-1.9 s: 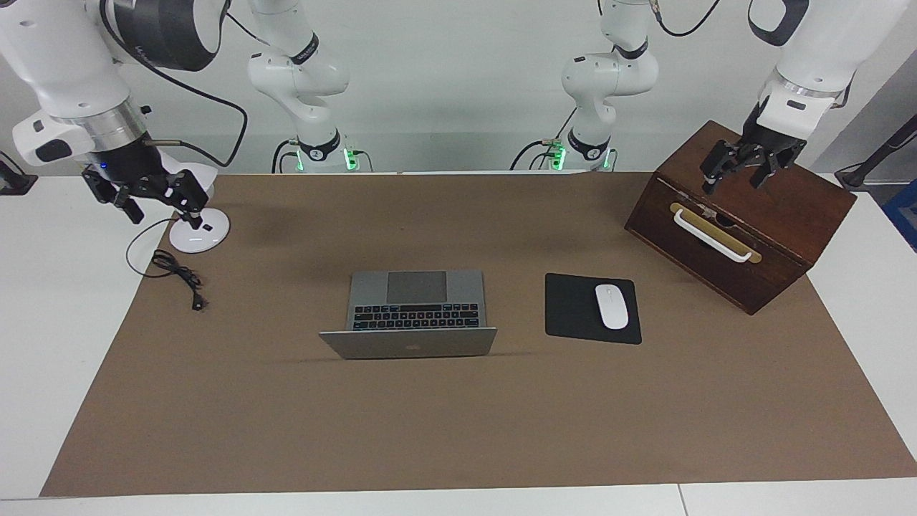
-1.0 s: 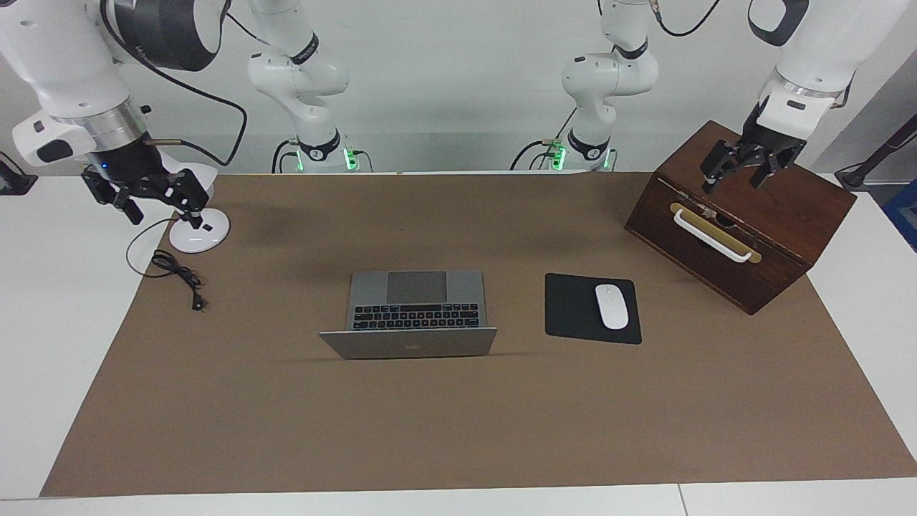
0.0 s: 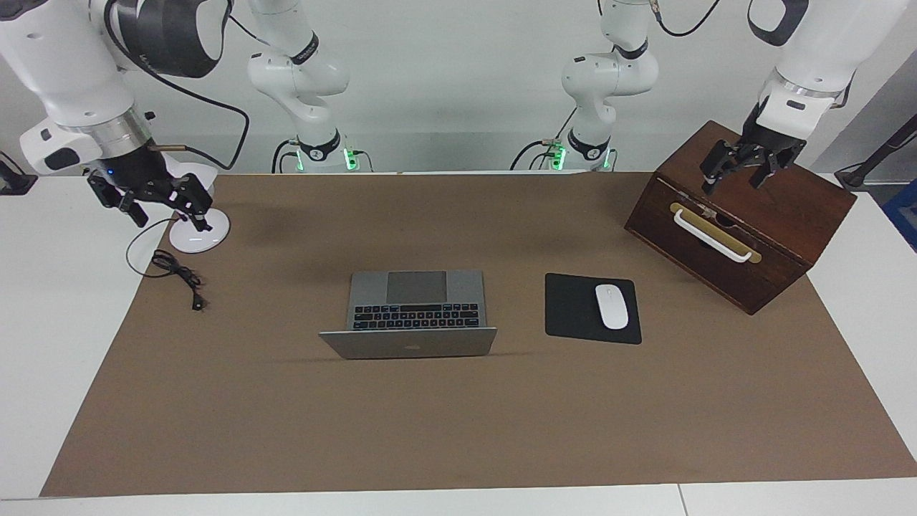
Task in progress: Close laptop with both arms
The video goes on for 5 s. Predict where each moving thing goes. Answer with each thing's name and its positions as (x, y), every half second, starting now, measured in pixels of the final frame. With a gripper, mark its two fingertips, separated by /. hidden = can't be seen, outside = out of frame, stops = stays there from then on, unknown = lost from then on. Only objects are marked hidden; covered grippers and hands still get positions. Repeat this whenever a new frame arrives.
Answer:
robot's left gripper: (711, 189)/(754, 183) (711, 189)/(754, 183) (708, 190)/(752, 184) (707, 191)/(749, 185) (720, 195)/(727, 194) (694, 212)/(695, 212) (618, 232)/(619, 232) (550, 250)/(551, 250) (501, 265)/(501, 265) (476, 271)/(477, 271) (473, 286)/(473, 286)
robot's right gripper: (147, 223)/(200, 228) (142, 244)/(178, 248) (154, 285)/(154, 285) (137, 315)/(137, 316) (127, 359)/(128, 359) (160, 401)/(160, 401) (232, 405)/(233, 406) (297, 398)/(298, 398) (306, 395)/(306, 395) (317, 393)/(317, 393) (354, 383)/(355, 383)

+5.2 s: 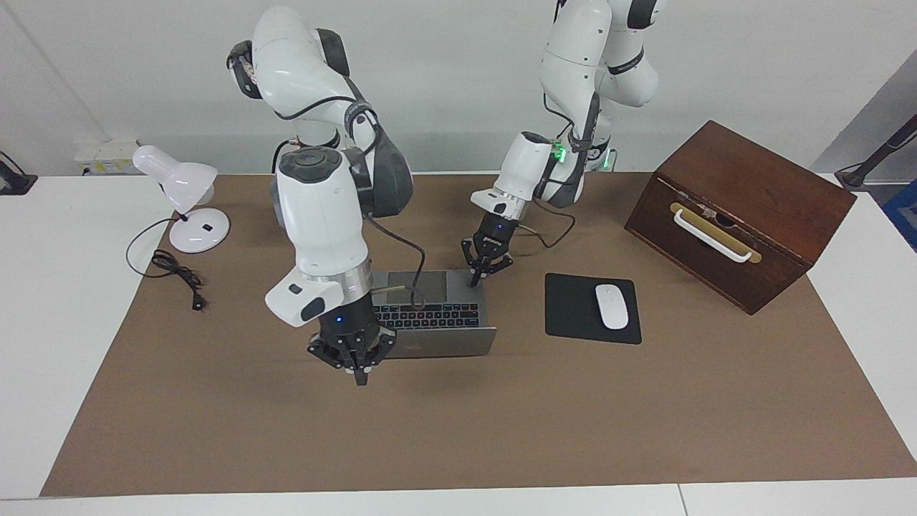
robot's right gripper: (372, 378)/(372, 378) (401, 368)/(402, 368) (412, 366)/(413, 366) (415, 359)/(415, 359) (399, 344)/(400, 344) (401, 340)/(401, 340) stops

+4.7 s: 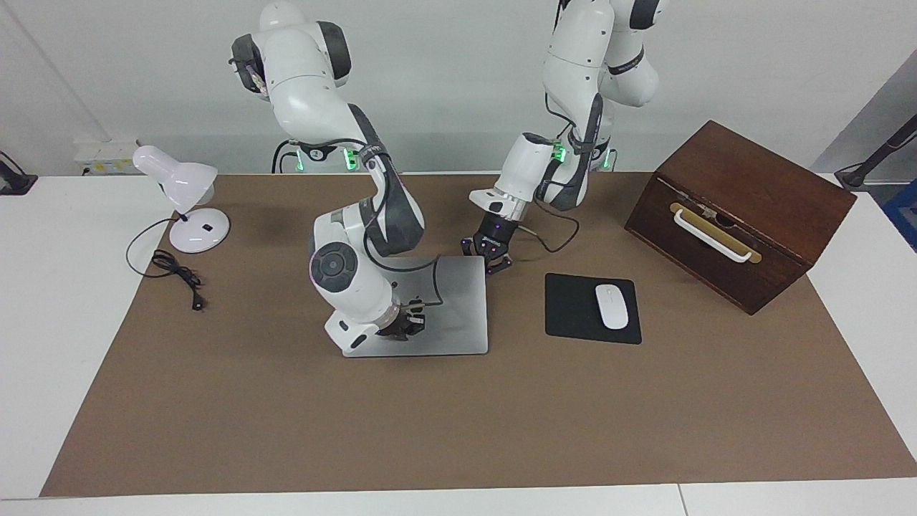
robot's left gripper: (472, 286)/(472, 286) (472, 286)/(472, 286) (472, 286)/(472, 286) (472, 286)/(472, 286) (479, 287)/(479, 287) (494, 280)/(494, 280) (510, 258)/(510, 258) (533, 246)/(533, 246) (590, 244)/(592, 244) (621, 235)/(657, 235) (665, 223)/(706, 219)
robot's right gripper: (405, 337)/(405, 337) (404, 338)/(405, 338) (392, 339)/(393, 339) (249, 308)/(251, 308) (202, 267)/(244, 265) (205, 236)/(254, 234) (200, 236)/(248, 236) (170, 205)/(221, 206) (147, 174)/(197, 177) (156, 178)/(205, 180) (168, 181)/(217, 184)

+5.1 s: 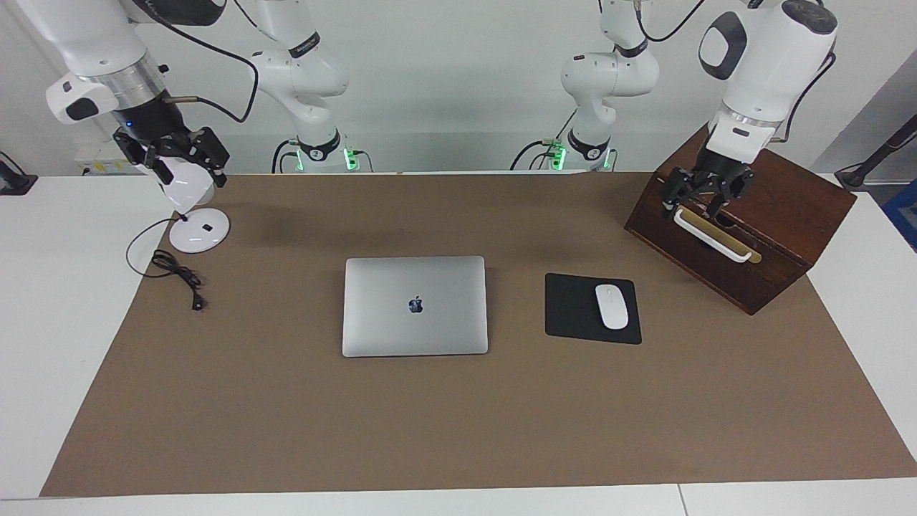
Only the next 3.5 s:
robot's left gripper: (669, 218)/(710, 214) (689, 196)/(732, 192) (684, 197)/(727, 192) (682, 194)/(725, 189) stops

